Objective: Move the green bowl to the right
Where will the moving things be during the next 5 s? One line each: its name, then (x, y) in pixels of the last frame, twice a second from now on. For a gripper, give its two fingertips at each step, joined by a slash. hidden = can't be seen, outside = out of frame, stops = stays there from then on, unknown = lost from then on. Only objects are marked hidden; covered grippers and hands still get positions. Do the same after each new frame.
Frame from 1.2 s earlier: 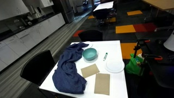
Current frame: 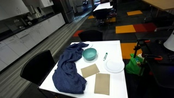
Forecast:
gripper: (115, 4)/(111, 6) (104, 17)/(98, 19) (101, 29)/(94, 31) (101, 36)/(94, 38) (101, 40)/(95, 42) (100, 42)/(94, 45) (99, 43)/(94, 46) (98, 45)/(93, 48) (97, 48)/(92, 51) (96, 51)/(94, 52) (94, 51)/(94, 51)

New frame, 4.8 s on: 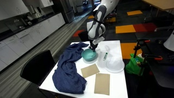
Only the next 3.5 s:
green bowl: (89, 55) (89, 53) (93, 51) (96, 49) (99, 48) stops
gripper: (95, 51)/(94, 52) (95, 50)/(95, 50) (99, 48)/(99, 48) (103, 47)/(103, 47) (106, 46)/(106, 46) (111, 46)/(107, 46) (112, 41)/(105, 42) (112, 36)/(105, 39)

